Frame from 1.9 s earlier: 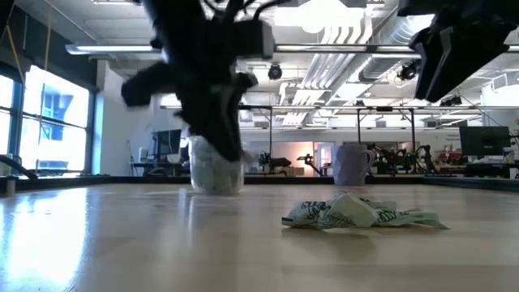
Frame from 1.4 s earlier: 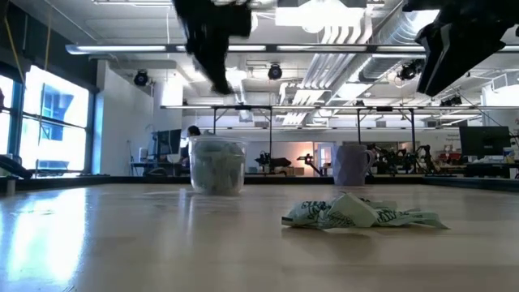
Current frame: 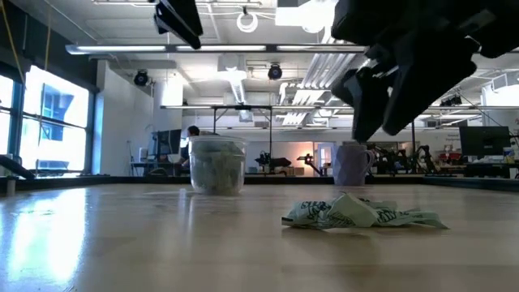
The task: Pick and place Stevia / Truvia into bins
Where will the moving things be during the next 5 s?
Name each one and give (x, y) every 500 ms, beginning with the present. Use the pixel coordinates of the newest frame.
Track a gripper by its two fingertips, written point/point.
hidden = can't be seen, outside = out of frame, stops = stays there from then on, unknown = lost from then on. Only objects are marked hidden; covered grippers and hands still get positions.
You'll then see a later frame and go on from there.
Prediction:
green sweetener packet: (363, 205) (363, 205) (354, 205) (285, 183) (213, 132) (209, 143) (211, 146) stops
robot's left gripper: (201, 50)/(204, 37) (187, 36)/(190, 22) (184, 38)/(188, 25) (170, 40)/(172, 26) (115, 51)/(116, 44) (93, 61)/(98, 52) (104, 59)/(109, 52) (129, 96)/(136, 90) (174, 129)/(177, 126) (195, 136)/(196, 134) (188, 134)/(190, 132)
robot's right gripper: (383, 131)/(356, 141) (384, 196)/(357, 197) (389, 232)/(369, 229) (304, 193)/(304, 193) (221, 120)/(221, 120) (206, 139)/(207, 138) (228, 134)/(229, 133) (247, 86)/(247, 86) (309, 91)/(310, 92) (317, 90)/(319, 90) (333, 97)/(331, 100)

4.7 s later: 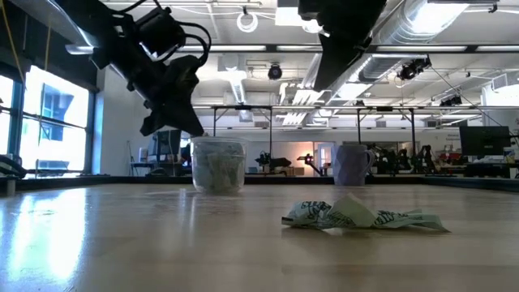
green sweetener packet: (405, 221) (405, 221) (405, 221) (404, 219) (373, 194) (253, 123) (214, 135) (215, 138) stops
robot's left gripper: (202, 133)/(204, 131) (186, 95)/(187, 91) (170, 41)/(170, 30) (167, 50)/(167, 29) (155, 58)/(154, 43) (141, 47)/(140, 37) (135, 49)/(134, 39) (136, 55)/(136, 46) (137, 58)/(138, 49) (136, 66)/(135, 59) (137, 73)/(134, 66)
robot's right gripper: (317, 90)/(319, 90) (378, 112)/(369, 118) (448, 136)/(389, 156) (387, 227)/(362, 224) (384, 236)/(383, 236) (236, 106)/(236, 106) (212, 138)/(213, 138) (216, 115)/(222, 114) (291, 143)/(279, 145) (313, 158)/(298, 168) (311, 233)/(311, 224)

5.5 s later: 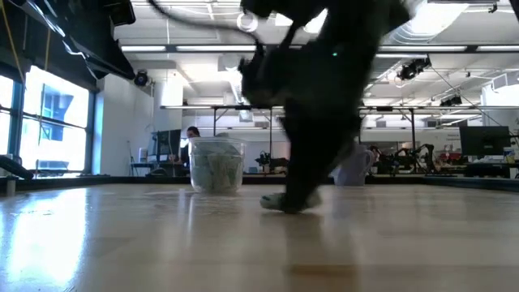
green sweetener packet: (290, 200) (217, 104) (224, 144) stops
robot's left gripper: (135, 76)/(133, 70) (125, 74)/(123, 68) (121, 76)/(120, 71) (130, 71)/(129, 66) (150, 36)/(151, 25) outside outside (117, 27)/(110, 16) (130, 52)/(125, 42) (135, 82)/(131, 73) (135, 87)/(132, 78)
robot's right gripper: (299, 219)/(300, 219) (206, 108)/(206, 108) (218, 145)/(220, 145) (230, 116)/(234, 115) (266, 47)/(267, 51) outside (394, 9)/(396, 15) outside/(382, 10) outside (430, 14)/(419, 29) (399, 84)/(397, 92)

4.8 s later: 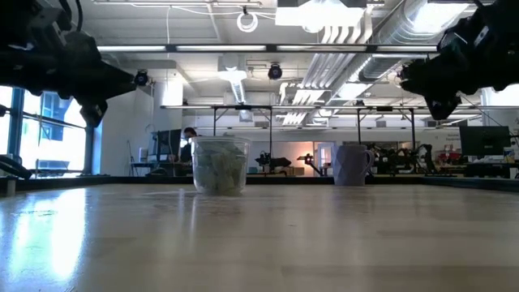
robot's right gripper: (405, 75)/(401, 85) (399, 84)/(397, 92) stops

